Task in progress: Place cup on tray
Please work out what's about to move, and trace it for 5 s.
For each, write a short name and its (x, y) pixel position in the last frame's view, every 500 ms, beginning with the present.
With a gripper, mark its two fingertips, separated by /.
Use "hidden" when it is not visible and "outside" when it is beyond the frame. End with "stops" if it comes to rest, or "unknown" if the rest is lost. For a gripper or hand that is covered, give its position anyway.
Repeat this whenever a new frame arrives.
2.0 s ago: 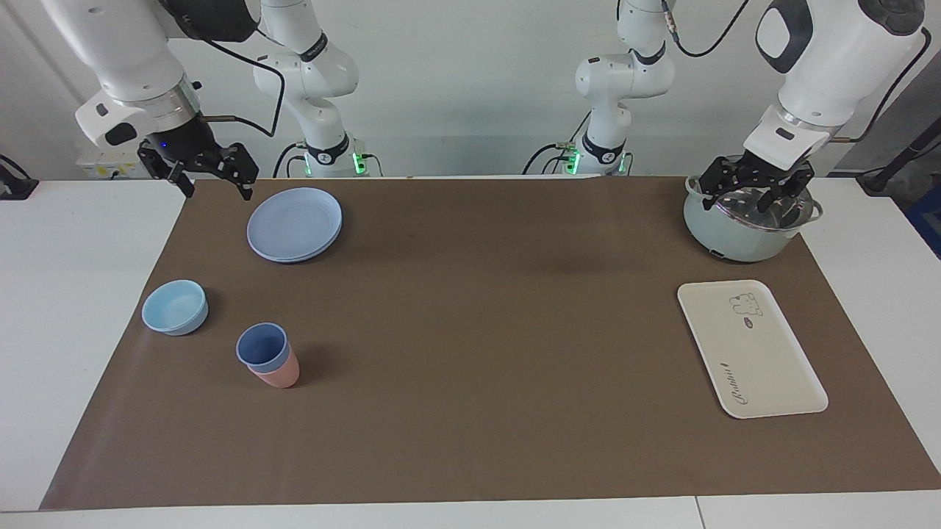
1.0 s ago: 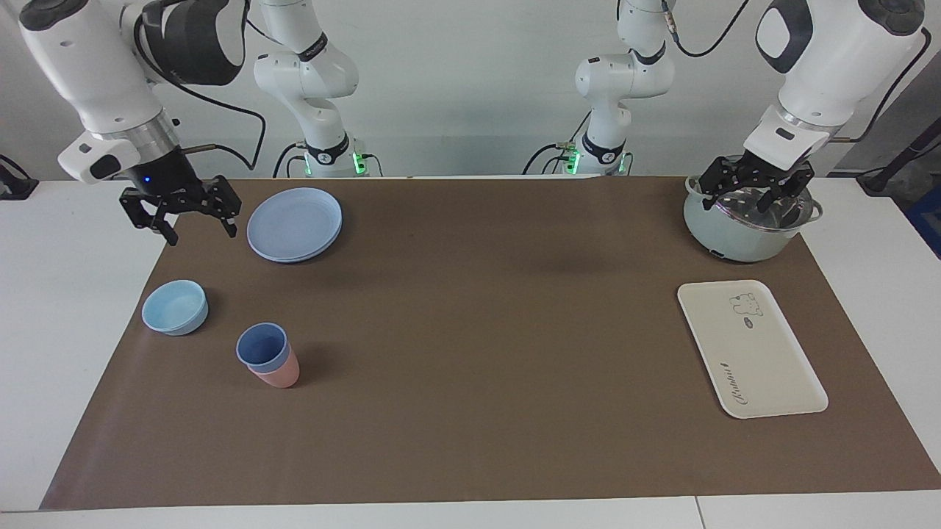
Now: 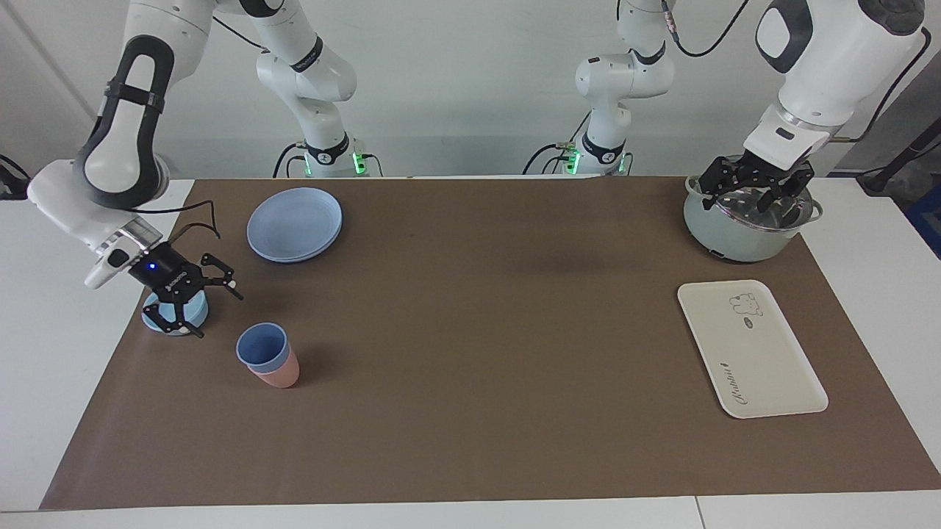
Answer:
blue cup: (268, 353) (268, 353) (268, 353) (267, 355) (269, 355) (270, 356) (271, 345) (308, 287) (395, 248) (445, 231) (485, 210)
pink cup: (273, 361) (273, 361) (273, 362) (273, 363) (275, 363) (275, 365) (277, 353) (309, 294) (384, 254) (426, 240) (463, 220)
robot's left gripper: (709, 205)/(760, 207) (709, 205)/(760, 207) (709, 205)/(760, 207) (709, 205)/(760, 207) (709, 205)/(760, 207) (709, 205)/(760, 207) (709, 205)/(760, 207) (709, 205)/(760, 207) (685, 203)/(737, 208) (652, 200)/(702, 207) (599, 218)/(632, 226)
robot's right gripper: (202, 334)/(239, 300) (233, 360)/(266, 324) (237, 370)/(271, 334) (250, 378)/(285, 343) (263, 384)/(297, 348) (265, 384)/(296, 353) (262, 376)/(293, 343) (293, 312)/(328, 277) (377, 276)/(409, 245) (443, 249)/(466, 220) (464, 238)/(484, 210)

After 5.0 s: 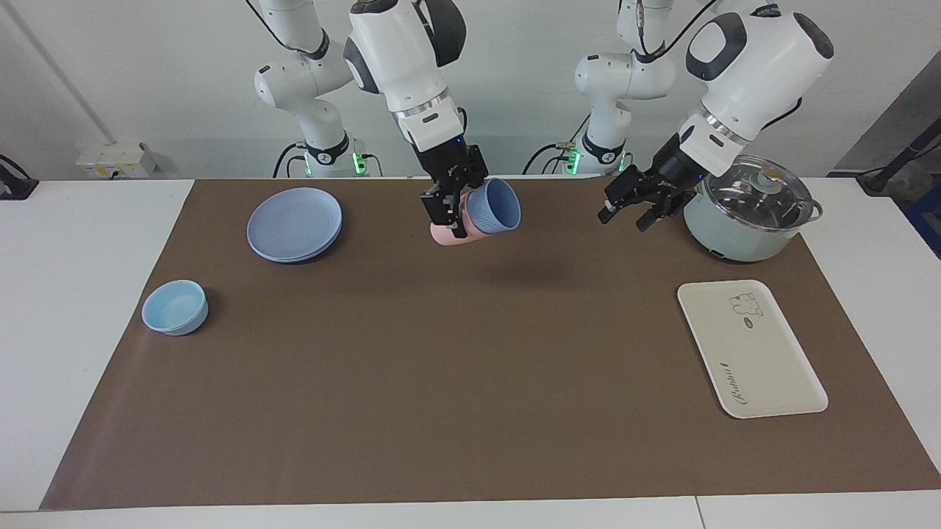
blue cup: (485, 210) (485, 210) (482, 212) (481, 217) (483, 216) (486, 215) (487, 214) (489, 211) (532, 213) (603, 235) (774, 261)
pink cup: (463, 220) (463, 221) (460, 222) (457, 222) (457, 220) (459, 219) (461, 219) (463, 220) (463, 222) (460, 225) (339, 301)
robot's left gripper: (600, 218)/(633, 226) (553, 218)/(573, 230) (509, 226)/(523, 234) (514, 231)/(517, 232) (517, 223)/(519, 224) (507, 213)/(523, 222) (501, 211)/(516, 219) (506, 215)/(508, 216) (553, 215)/(555, 216) (682, 244)/(685, 244) (794, 255)/(797, 255)
robot's right gripper: (464, 238)/(484, 210) (463, 238)/(484, 211) (462, 239)/(482, 212) (459, 241)/(480, 214) (459, 240)/(481, 212) (462, 240)/(484, 213) (462, 240)/(484, 213) (463, 240)/(484, 212) (461, 243)/(483, 215) (425, 263)/(454, 237) (328, 324)/(367, 292)

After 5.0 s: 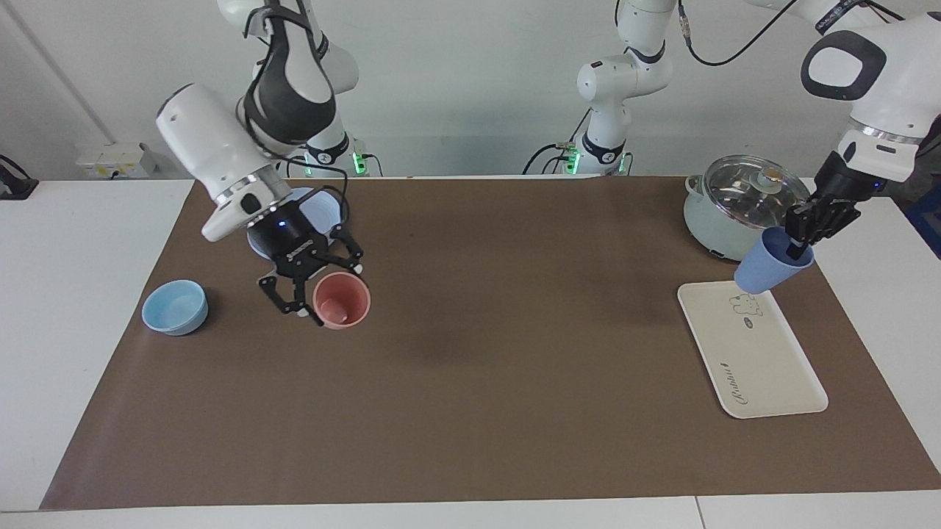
blue cup: (773, 260) (782, 298) (773, 320) (770, 326) stops
pink cup: (341, 300) (280, 351) (277, 362) stops
robot's left gripper: (793, 255)/(795, 255) (806, 290)/(809, 290) (792, 318)/(794, 318) (791, 322)/(797, 321) (791, 314)/(809, 311) (780, 275)/(800, 275) (745, 253)/(771, 253) (732, 212)/(768, 211) (722, 211)/(775, 210) (713, 213)/(764, 212) (711, 212)/(763, 211)
robot's right gripper: (331, 322)/(371, 290) (266, 373)/(307, 341) (268, 383)/(302, 351) (274, 387)/(305, 357) (269, 387)/(306, 352) (250, 373)/(292, 336) (226, 328)/(269, 290) (211, 297)/(264, 277) (197, 236)/(252, 235) (175, 178)/(232, 181) (194, 181)/(250, 182)

